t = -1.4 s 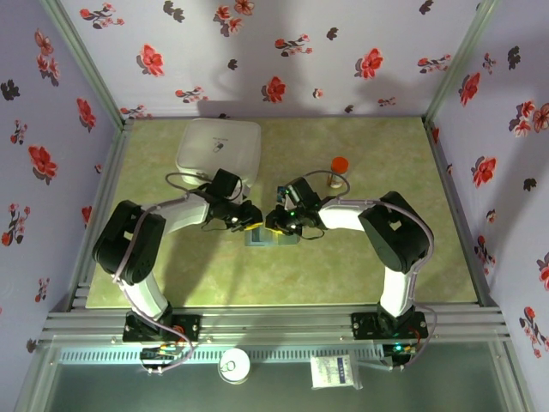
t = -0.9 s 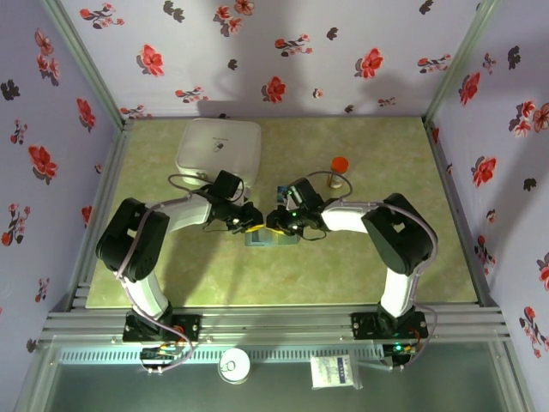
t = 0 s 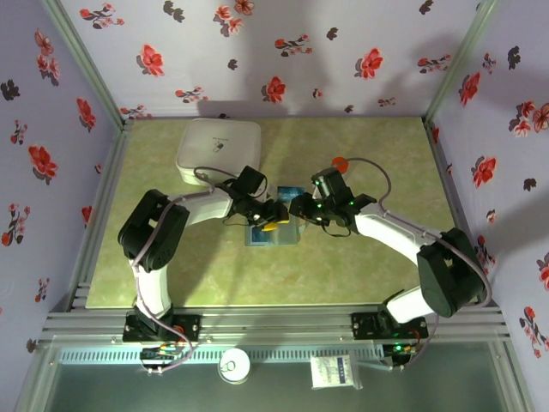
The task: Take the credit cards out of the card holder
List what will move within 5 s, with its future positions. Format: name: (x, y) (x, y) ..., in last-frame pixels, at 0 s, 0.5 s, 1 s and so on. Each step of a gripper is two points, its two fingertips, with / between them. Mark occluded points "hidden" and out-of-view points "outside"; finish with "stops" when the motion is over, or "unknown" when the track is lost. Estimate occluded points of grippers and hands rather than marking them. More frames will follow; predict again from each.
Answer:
robot's left gripper: (278, 225)/(288, 220) (265, 218)/(275, 213) (250, 228)/(254, 226) (251, 231)/(252, 230) (251, 230)/(252, 230) (249, 229)/(250, 228) (259, 222)/(259, 222) (254, 229)/(254, 229) (252, 229)/(252, 229) (255, 226)/(255, 226) (256, 228)/(256, 228)
robot's right gripper: (290, 208)/(298, 212) (279, 216)/(287, 219) (262, 222)/(269, 224) (261, 223)/(267, 225) (263, 225)/(269, 226) (266, 225)/(272, 226) (268, 225)/(275, 227) (268, 226)/(274, 228) (269, 225)/(275, 227) (270, 224)/(276, 227) (268, 223)/(272, 225)

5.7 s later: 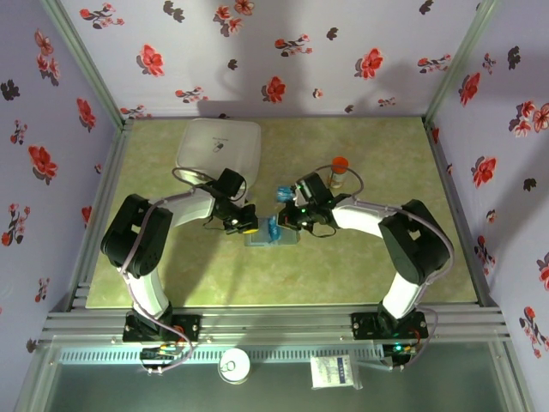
blue credit card: (274, 228) (289, 221) (295, 197) (292, 188) (291, 191) (291, 195) (291, 195) hidden (291, 195) stops
robot's left gripper: (256, 228)/(256, 228) (251, 221)/(252, 221) (241, 222)/(243, 221) (235, 221)/(238, 220) (234, 221)/(237, 220) (235, 221)/(238, 220) (244, 221)/(245, 221) (248, 221)/(248, 221) (247, 226)/(247, 226) stops
robot's right gripper: (277, 222)/(277, 222) (287, 213)/(288, 213) (296, 199)/(296, 199) (288, 181)/(288, 180) (288, 185)/(288, 184) (289, 184)/(290, 180) (281, 179)/(285, 176) (267, 197)/(270, 198) (260, 211)/(265, 213) (261, 221)/(267, 223) (258, 227)/(262, 229)

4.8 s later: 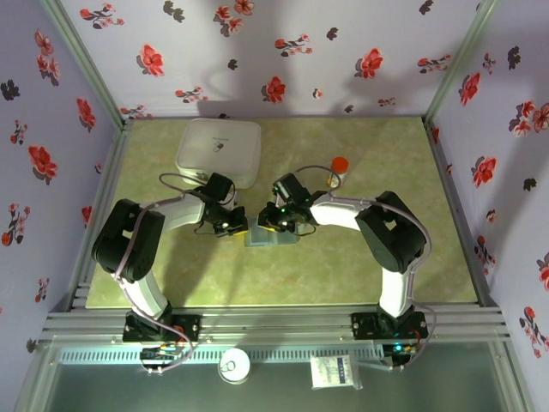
robot's left gripper: (246, 229)/(246, 229) (245, 229)/(245, 229) (245, 228)/(245, 228) (246, 220)/(247, 220) (253, 223)/(258, 221) (257, 226)/(261, 224) (260, 226)/(264, 225) (270, 222)/(280, 218) (274, 226)/(287, 222) (273, 225)/(285, 221) (250, 222)/(257, 219)
robot's right gripper: (257, 224)/(262, 226) (260, 227)/(266, 229) (264, 227)/(270, 229) (266, 227)/(271, 229) (266, 227)/(271, 229) (266, 228)/(271, 230) (269, 223)/(274, 226) (282, 215)/(288, 218) (288, 218)/(296, 221) (287, 217)/(295, 221) (270, 222)/(276, 224)

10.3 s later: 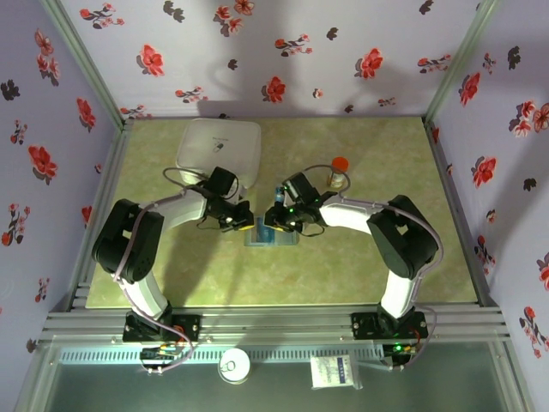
blue credit card: (265, 229) (265, 229) (265, 229) (265, 229) (273, 228) (281, 224) (289, 205) (293, 191) (292, 189) (291, 193) (291, 195)
robot's left gripper: (253, 224)/(253, 224) (256, 228)/(256, 228) (256, 228)/(256, 228) (256, 228)/(256, 228) (256, 228)/(256, 228) (255, 223)/(255, 223) (245, 217)/(245, 217) (236, 220)/(236, 220) stops
robot's right gripper: (265, 223)/(270, 225) (270, 224)/(275, 226) (267, 226)/(272, 228) (267, 226)/(269, 227) (275, 225)/(276, 226) (281, 218)/(282, 218) (292, 202)/(292, 201) (292, 185)/(292, 184) (289, 185)/(289, 185) (289, 191)/(289, 188) (289, 185)/(289, 182)

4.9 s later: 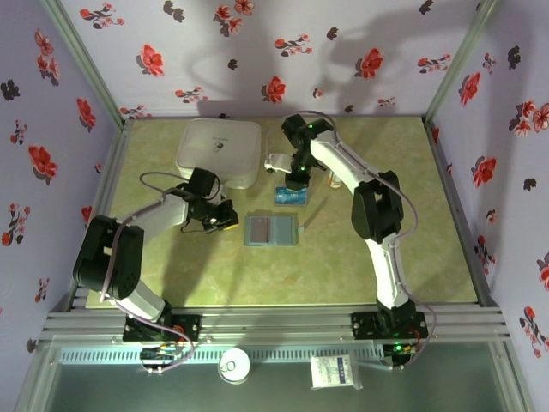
robot's left gripper: (236, 222)/(236, 222) (244, 223)/(244, 223) (247, 226)/(247, 226) (247, 227)/(247, 227) (246, 229)/(246, 229) (246, 231)/(246, 231) (246, 231)/(246, 231) (245, 231)/(245, 231) (245, 231)/(245, 231) (246, 221)/(248, 221) (254, 226)/(260, 223)
robot's right gripper: (289, 188)/(289, 184) (278, 194)/(281, 190) (269, 210)/(274, 210) (266, 216)/(270, 216) (262, 217)/(266, 218) (261, 220)/(265, 221) (257, 225)/(262, 226) (258, 229)/(263, 230) (265, 228)/(270, 229) stops

